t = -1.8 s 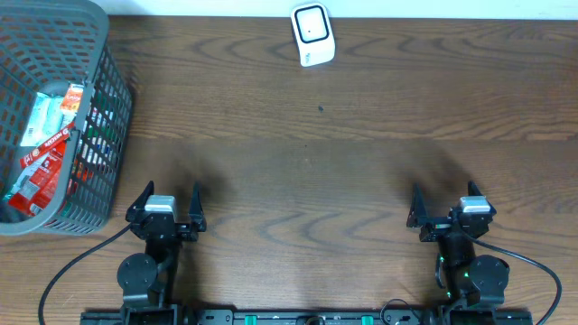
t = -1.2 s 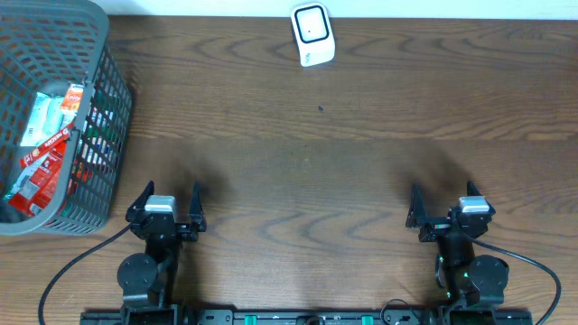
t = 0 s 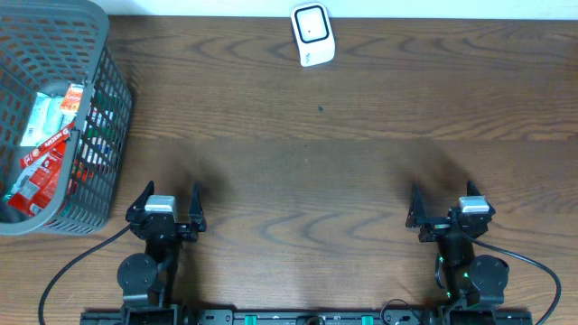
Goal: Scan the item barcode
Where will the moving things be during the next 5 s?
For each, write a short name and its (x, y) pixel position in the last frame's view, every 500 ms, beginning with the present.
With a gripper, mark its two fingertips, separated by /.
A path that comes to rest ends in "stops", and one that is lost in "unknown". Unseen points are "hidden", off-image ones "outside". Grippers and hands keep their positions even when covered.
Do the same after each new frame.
robot's left gripper: (157, 182)/(198, 184) (157, 182)/(198, 184) (157, 182)/(198, 184) (157, 182)/(198, 184) (157, 182)/(198, 184) (157, 182)/(198, 184) (157, 182)/(198, 184) (157, 182)/(198, 184) (158, 181)/(198, 184) (164, 194)/(202, 196) (109, 141)/(165, 140)

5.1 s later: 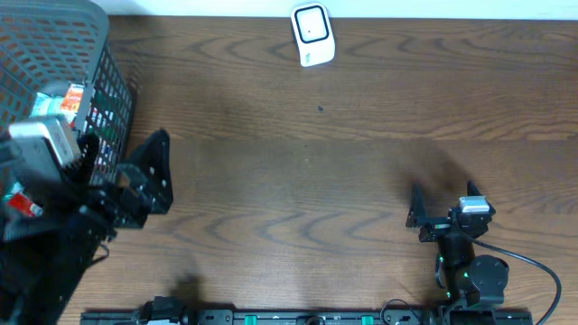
robot's left gripper: (104, 131)/(168, 129) (65, 99)/(127, 70) outside/(25, 76) outside/(45, 99) (20, 151)/(65, 119) (45, 158)/(82, 134) (68, 148)/(100, 133) (79, 154)/(111, 144) stops

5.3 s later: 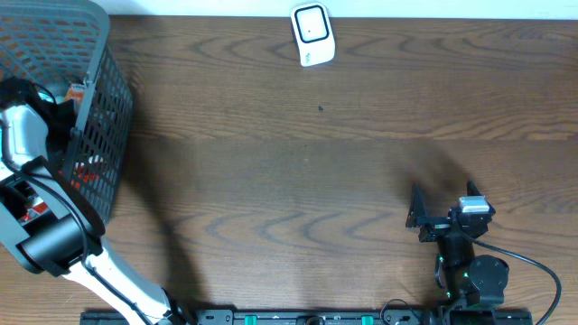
green-lidded jar: hidden hidden hidden (219, 104) (300, 151) (320, 165) stops
robot's left gripper: (86, 158)/(112, 147) (65, 135)/(91, 125) outside/(23, 59) (174, 99)/(208, 94) (302, 153)/(329, 159) (308, 163)/(345, 171) (305, 160)/(343, 170) (303, 146)/(342, 158) (292, 129)/(333, 143) (76, 74)/(129, 54) outside

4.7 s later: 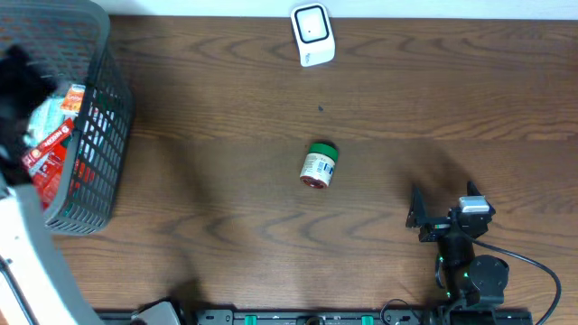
robot's left gripper: outside/(31, 63) outside/(10, 102) (29, 143)/(32, 113) (52, 135)/(53, 111) (59, 139)/(57, 117) (66, 144)/(64, 127) (65, 138)/(65, 135) (65, 151)/(64, 128) (67, 151)/(67, 140) (67, 148)/(67, 146) (27, 120)/(27, 119)

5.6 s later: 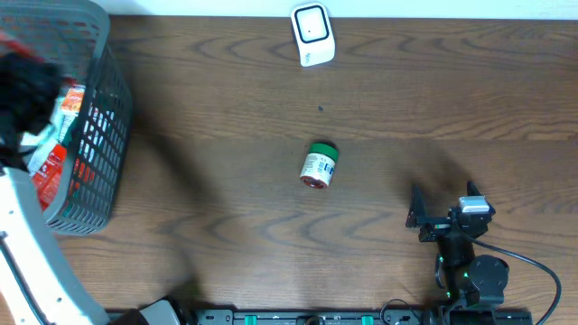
red coffee stick sachet: (34, 60) (219, 87) (273, 126) (280, 141) (281, 145) (281, 145) (281, 145) (280, 146) (278, 147) (277, 148) (268, 136)
robot's left gripper: (70, 70)/(70, 68) (233, 105)/(234, 105) (275, 138)/(276, 137) (270, 149)/(283, 147) (254, 148)/(271, 147) (280, 142)/(288, 144) (278, 144)/(286, 146) (273, 147)/(282, 149) (268, 148)/(281, 151) (269, 150)/(278, 153) (263, 143)/(264, 143)

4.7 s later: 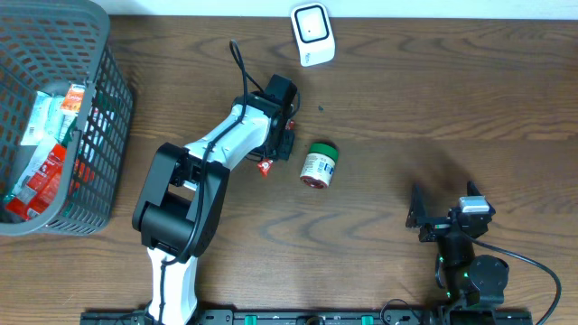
red coffee stick sachet: (277, 148) (266, 134) (271, 136) (300, 114) (307, 112) (312, 112) (322, 119) (329, 124) (330, 124) (331, 124) (335, 129)
robot's left gripper: (272, 152)/(274, 153) (253, 138)/(255, 138) (273, 135)/(275, 135) (303, 121)/(304, 121) (311, 117)/(312, 117) (315, 120)/(316, 119) (324, 125)/(324, 124) (332, 132)/(333, 131) (333, 132)/(333, 131) (333, 128)/(335, 125) (295, 100)/(303, 97)
robot's right gripper: (415, 185)/(464, 183) (415, 185)/(464, 183) (415, 185)/(464, 183) (412, 185)/(461, 181) (404, 183)/(442, 171) (368, 144)/(378, 120) (348, 129)/(350, 120) (341, 111)/(344, 107) (336, 113)/(339, 108) (336, 111)/(336, 111) (358, 127)/(358, 127)

